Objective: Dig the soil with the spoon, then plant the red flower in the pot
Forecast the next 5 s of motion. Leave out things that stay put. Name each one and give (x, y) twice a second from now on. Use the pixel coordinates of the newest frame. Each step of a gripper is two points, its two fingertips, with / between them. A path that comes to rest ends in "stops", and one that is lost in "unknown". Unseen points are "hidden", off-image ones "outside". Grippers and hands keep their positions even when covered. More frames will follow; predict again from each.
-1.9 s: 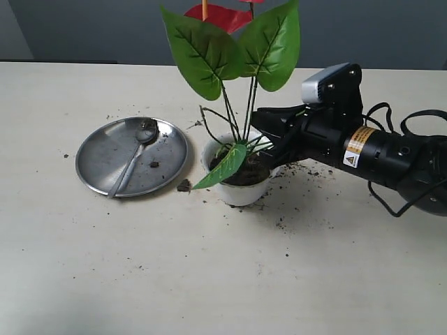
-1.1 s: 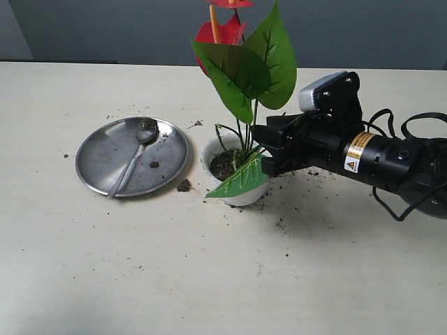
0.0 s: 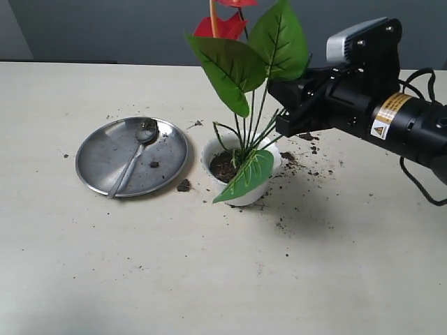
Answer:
red flower with green leaves: (246, 86) (219, 89) stops
robot's right gripper: (268, 82)/(288, 72) (276, 49)/(297, 40) (290, 12)/(313, 3) outside outside outside outside outside outside outside outside

